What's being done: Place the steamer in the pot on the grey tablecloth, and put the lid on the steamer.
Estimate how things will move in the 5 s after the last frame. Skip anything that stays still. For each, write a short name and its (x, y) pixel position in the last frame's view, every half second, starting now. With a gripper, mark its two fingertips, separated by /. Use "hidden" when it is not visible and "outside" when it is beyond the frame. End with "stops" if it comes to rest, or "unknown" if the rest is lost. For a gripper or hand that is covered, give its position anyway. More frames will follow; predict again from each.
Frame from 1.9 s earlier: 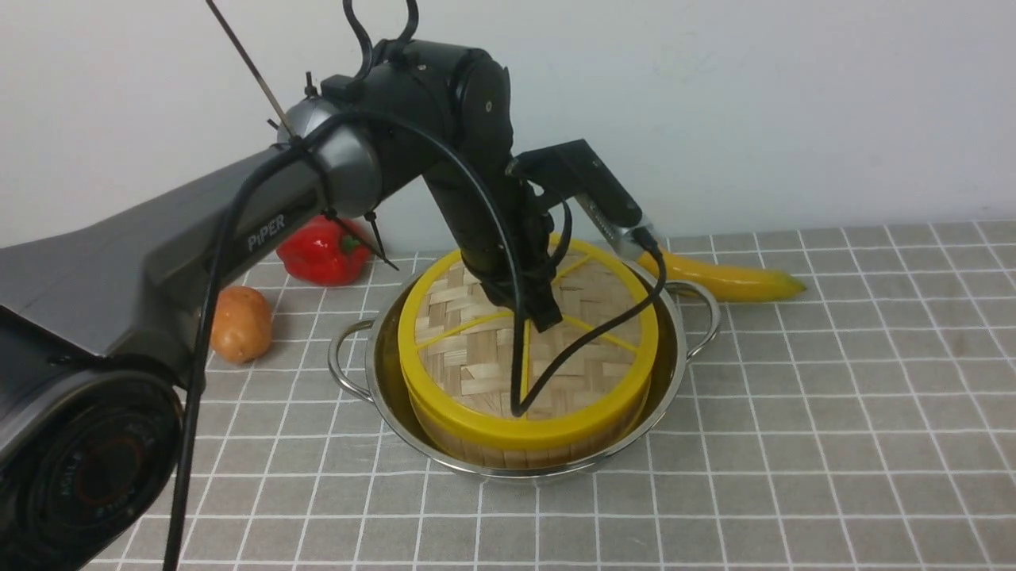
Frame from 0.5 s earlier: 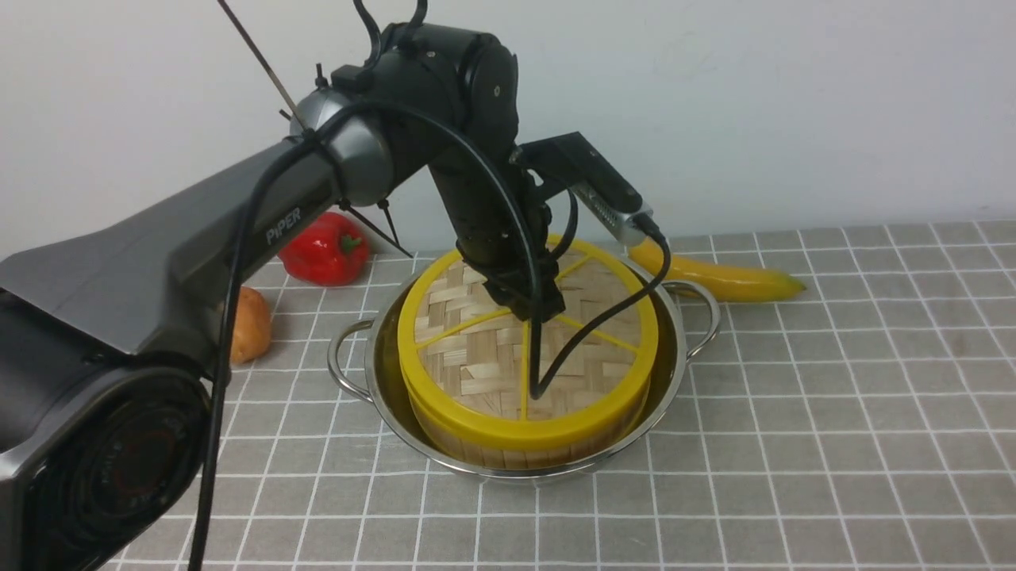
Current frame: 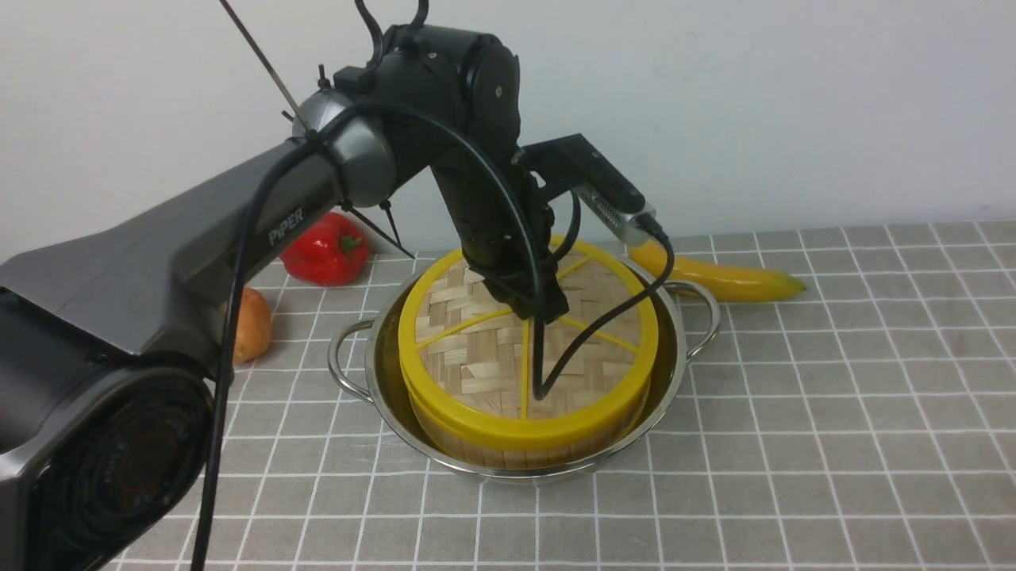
woven bamboo steamer lid with yellow rim: (527, 341) (527, 339) (523, 324) (520, 311) (522, 312) (531, 318) (525, 327) (527, 327) (527, 326) (526, 326) (514, 336)
robot's left gripper: (520, 301)/(527, 311) (516, 300)/(524, 310) (511, 292)/(519, 301) (517, 274)/(526, 284) (514, 273)/(523, 283) (515, 276)/(524, 285) (516, 287)/(526, 295) (518, 288)/(528, 296) (518, 288)/(528, 295) (517, 284)/(528, 290) (498, 299)/(509, 306)

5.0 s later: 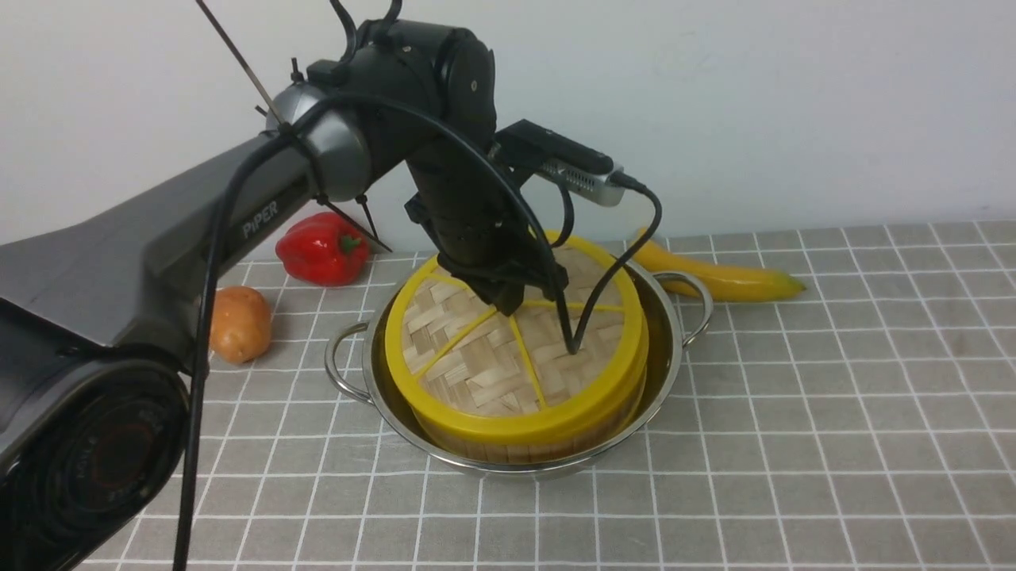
robot's left gripper: (498, 299)/(509, 306) (508, 301)/(518, 309) (509, 286)/(519, 294) (509, 285)/(519, 293) (509, 284)/(519, 291) (513, 293)/(523, 300) (508, 291)/(518, 299) (508, 291)/(518, 299) (504, 286)/(532, 307) (504, 286)/(533, 307) (510, 272)/(538, 293)

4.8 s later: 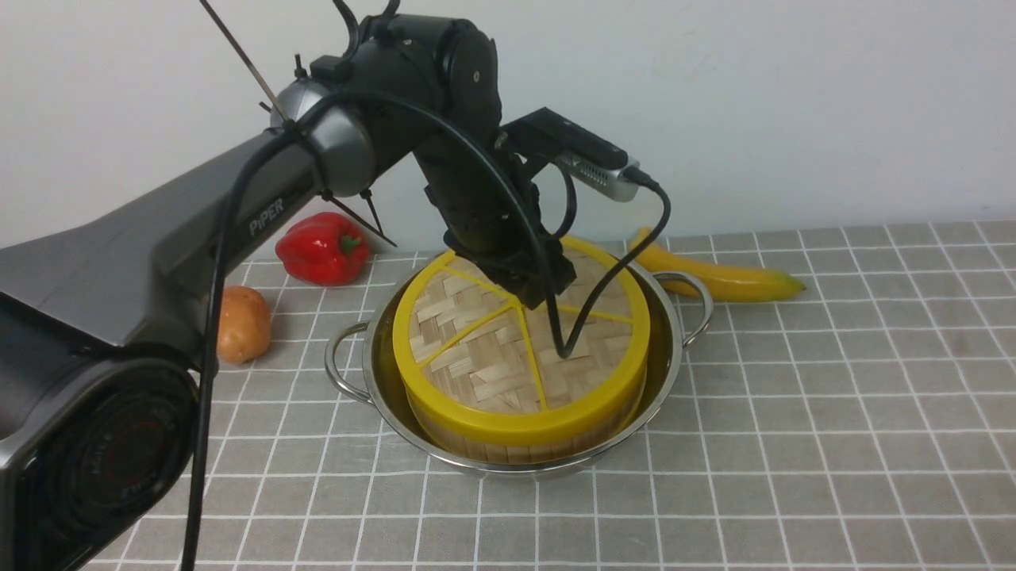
robot's left gripper: (507, 280)/(536, 301) (509, 268)/(537, 290) (515, 259)/(543, 281) (519, 264)/(546, 286) (528, 254)/(555, 277) (521, 213)/(549, 237) (467, 87)/(504, 113) outside outside outside outside

